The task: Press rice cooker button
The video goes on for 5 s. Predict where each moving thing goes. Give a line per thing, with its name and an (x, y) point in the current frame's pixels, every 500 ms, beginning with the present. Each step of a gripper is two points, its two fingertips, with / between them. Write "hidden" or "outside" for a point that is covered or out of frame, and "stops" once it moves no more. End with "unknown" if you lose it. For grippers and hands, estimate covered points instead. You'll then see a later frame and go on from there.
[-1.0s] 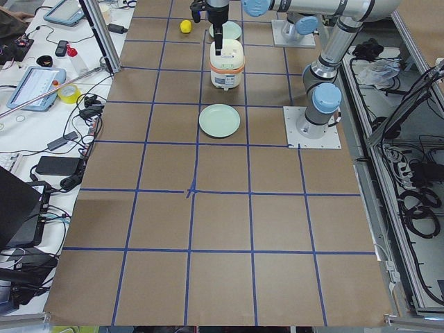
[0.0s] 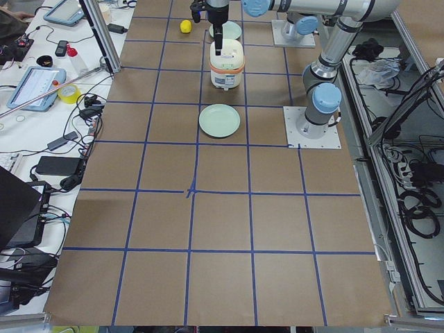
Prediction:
right black gripper: (221, 16)/(221, 14) (221, 15)/(221, 14) (222, 18)/(222, 17) (223, 20)/(223, 19) (224, 25)/(224, 24) (225, 33)/(225, 32) (225, 40)/(225, 38) (225, 41)/(225, 39) (225, 42)/(225, 40) (225, 41)/(225, 39) (225, 32)/(225, 31)

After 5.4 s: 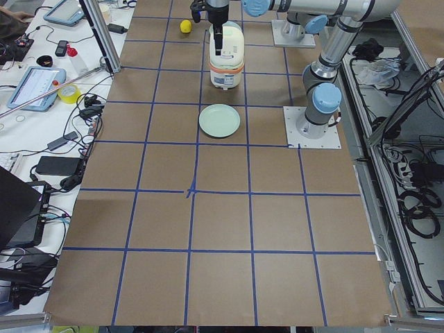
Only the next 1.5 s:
right black gripper: (225, 26)/(225, 25) (223, 19)/(223, 18) (222, 17)/(222, 16) (221, 15)/(221, 15)

